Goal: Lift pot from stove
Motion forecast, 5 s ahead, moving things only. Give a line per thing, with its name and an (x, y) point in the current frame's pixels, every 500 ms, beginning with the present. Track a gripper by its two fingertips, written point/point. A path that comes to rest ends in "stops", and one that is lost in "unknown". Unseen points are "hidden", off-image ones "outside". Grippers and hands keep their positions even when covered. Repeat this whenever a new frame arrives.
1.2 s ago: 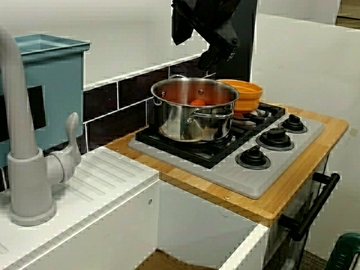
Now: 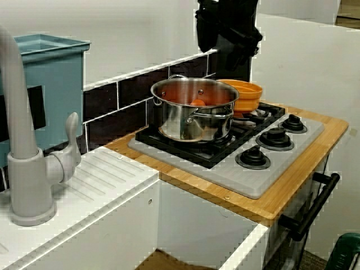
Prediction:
orange plastic pot: (237, 97) (237, 97) (237, 97) (237, 97) (237, 97) (237, 97) (236, 97) (236, 97) (233, 95) (230, 93) (231, 92)
black robot gripper: (203, 50)/(230, 69) (223, 55)/(249, 73) (242, 59)/(268, 78) (251, 66)/(276, 83) (252, 73)/(276, 90) (250, 79)/(272, 97) (245, 85)/(267, 105) (240, 90)/(261, 113) (240, 96)/(253, 115) (242, 101)/(247, 115) (244, 100)/(249, 112)

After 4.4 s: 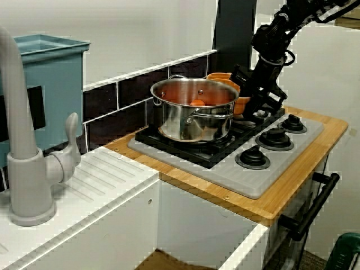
orange plastic pot: (229, 93) (231, 92) (231, 85) (229, 70) (230, 62) (231, 54) (232, 43) (233, 29) (232, 9) (231, 0) (230, 0)
black robot gripper: (242, 101)/(247, 115) (244, 100)/(248, 113) (244, 93)/(249, 105) (244, 76)/(250, 90) (245, 68)/(252, 82) (246, 60)/(253, 75) (247, 49)/(255, 64) (249, 35)/(257, 50) (250, 11)/(258, 25) (250, 1)/(257, 15) (249, 1)/(256, 14)

